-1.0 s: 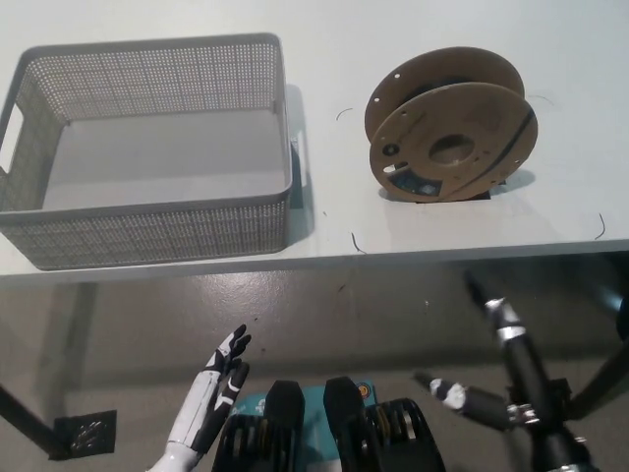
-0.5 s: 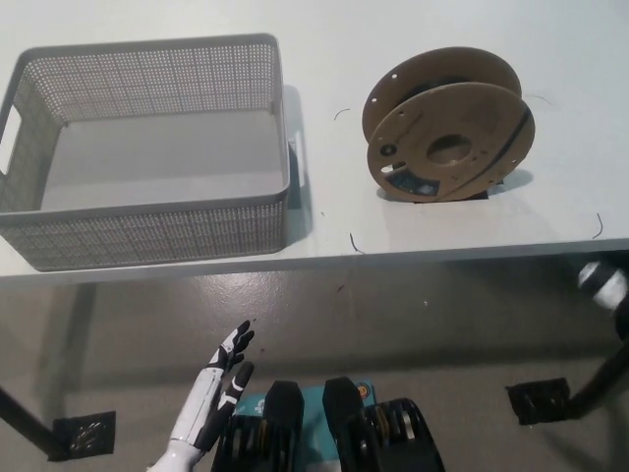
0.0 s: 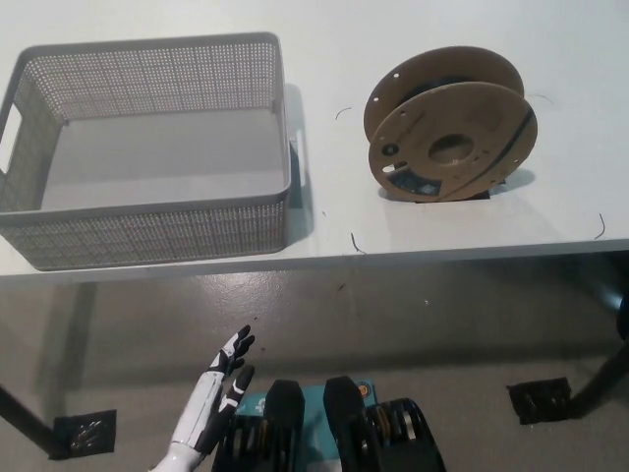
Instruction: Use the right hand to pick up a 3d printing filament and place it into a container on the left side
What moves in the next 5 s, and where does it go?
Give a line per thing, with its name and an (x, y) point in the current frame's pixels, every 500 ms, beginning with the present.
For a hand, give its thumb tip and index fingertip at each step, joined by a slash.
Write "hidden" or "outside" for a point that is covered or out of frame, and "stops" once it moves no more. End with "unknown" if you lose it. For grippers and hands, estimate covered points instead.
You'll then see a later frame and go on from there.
brown cardboard filament spool: (450, 125) (450, 125) (450, 125) (450, 125) (450, 125) (446, 125) (435, 125) (418, 116) (451, 109) (444, 117) (436, 79)
right robot hand: outside (590, 53)/(627, 0) (541, 34)/(580, 0) (467, 29)/(474, 0) (437, 63)/(418, 9) (447, 103)/(412, 32) (431, 127)/(394, 55) (384, 89)/(388, 26) (438, 60)/(472, 7) (470, 71)/(482, 69) (484, 41)/(480, 55)

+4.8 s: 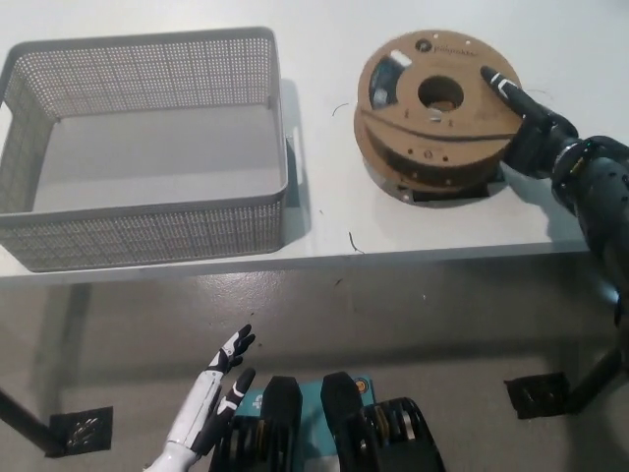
brown cardboard filament spool: (438, 111) (432, 31) (310, 13) (219, 46) (179, 105) (170, 114) (160, 109) (138, 123) (117, 140) (129, 136) (128, 137)
left robot hand: (252, 369)/(250, 325) (254, 370)/(251, 325) (257, 368)/(254, 323) (260, 368)/(256, 322) (262, 365)/(258, 318) (267, 359)/(264, 313) (270, 359)/(267, 313) (269, 363)/(266, 319) (269, 367)/(265, 324) stops
right robot hand: (483, 69)/(484, 88) (486, 0)/(474, 5) (350, 0)/(339, 1) (231, 2)/(247, 0) (170, 15)/(209, 0) outside outside outside (432, 174)/(473, 66) (425, 302)/(470, 183) (420, 384)/(457, 282)

